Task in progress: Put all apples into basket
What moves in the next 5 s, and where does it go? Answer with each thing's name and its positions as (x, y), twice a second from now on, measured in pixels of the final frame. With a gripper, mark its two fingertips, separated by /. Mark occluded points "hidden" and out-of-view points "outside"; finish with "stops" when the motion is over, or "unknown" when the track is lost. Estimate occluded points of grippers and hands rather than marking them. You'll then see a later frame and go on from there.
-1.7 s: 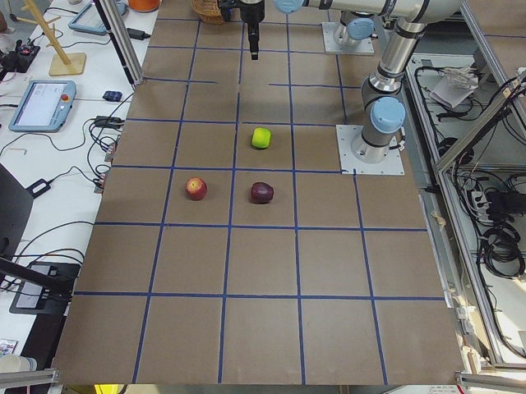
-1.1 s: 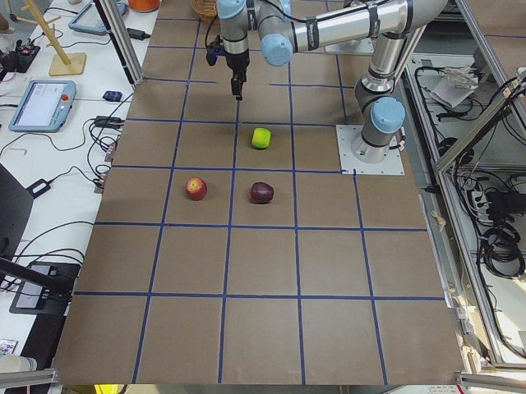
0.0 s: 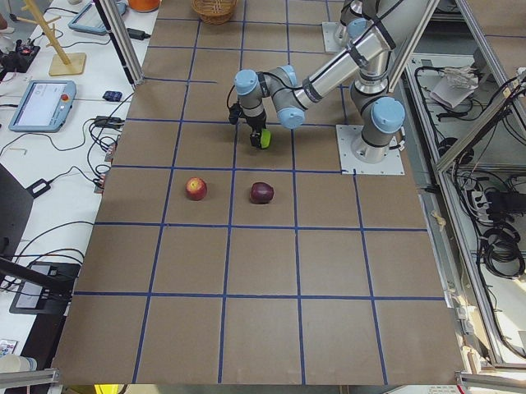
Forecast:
green apple: (261, 138) (251, 118) (241, 99) (239, 81) (239, 80) (239, 80) (239, 80) (239, 80) (239, 80) (239, 80) hidden
dark red apple: (262, 193) (262, 193) (262, 193) (262, 193) (262, 193) (262, 193) (262, 193) (262, 193) (262, 193) (262, 193) (253, 165)
robot's left gripper: (259, 147)/(264, 130) (256, 142)/(256, 128) (246, 107)/(240, 95) (246, 86)/(235, 76) (244, 84)/(231, 72) (233, 84)/(225, 70) (227, 105)/(228, 88) (235, 149)/(241, 129) (251, 196)/(258, 177) (261, 204)/(267, 184) (256, 200)/(260, 184)
robot's right gripper: outside outside outside outside (252, 6)/outside (246, 21)/(247, 10) (242, 50)/(239, 40) (245, 73)/(240, 63) (246, 82)/(241, 72) (247, 86)/(243, 76) (242, 74)/(239, 66)

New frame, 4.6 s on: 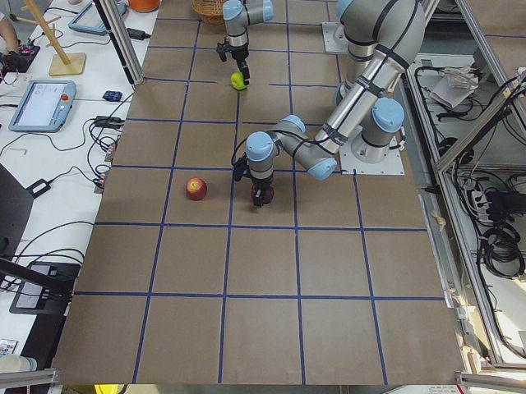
dark red apple: (262, 193) (250, 155) (237, 118) (233, 90) (237, 79) (240, 82) stops
robot's left gripper: (261, 204)/(267, 185) (251, 194)/(255, 178) (234, 138)/(233, 123) (239, 94)/(234, 82) (244, 88)/(236, 77) (243, 86)/(233, 73) (226, 87)/(221, 72) (200, 126)/(205, 108) (182, 180)/(190, 161) (189, 200)/(196, 180) (191, 200)/(197, 181)
robot's right gripper: (247, 85)/(243, 77) (237, 65)/(235, 57) (215, 12)/(219, 5) outside outside outside outside outside (228, 16)/(227, 6) (231, 60)/(227, 50) (234, 81)/(231, 72)

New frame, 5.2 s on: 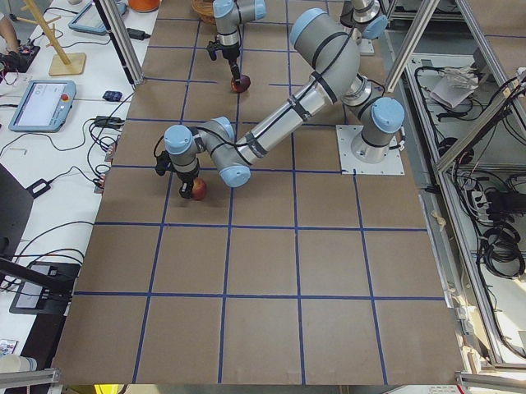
red-yellow apple: (196, 189) (207, 159) (217, 129) (228, 98) (238, 89) (248, 81) stops
robot's left gripper: (191, 197)/(196, 179) (202, 170)/(204, 153) (222, 129)/(219, 115) (229, 101)/(223, 89) (240, 83)/(232, 73) (247, 84)/(238, 73) (242, 70)/(236, 56) (250, 62)/(247, 46) (252, 56)/(251, 39) (248, 55)/(247, 38) (244, 54)/(244, 38)
robot's right gripper: (238, 86)/(235, 76) (246, 91)/(243, 81) (243, 89)/(241, 80) (227, 46)/(228, 37) (218, 3)/outside outside (219, 1)/outside outside outside (230, 10)/outside (238, 46)/(239, 35)

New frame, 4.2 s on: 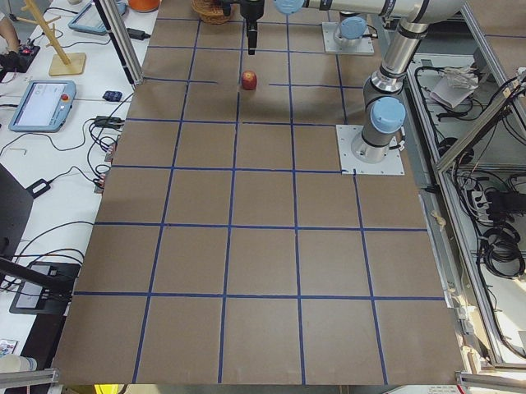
red-yellow apple: (248, 80) (248, 80) (248, 80) (248, 80) (247, 80) hidden hidden hidden hidden hidden (207, 6)
robot's right gripper: outside (233, 25)/(235, 14) (241, 60)/(242, 49) (245, 81)/(247, 71) (252, 87)/(254, 76) (241, 79)/(242, 71) (233, 40)/(237, 31) (228, 5)/outside outside outside outside

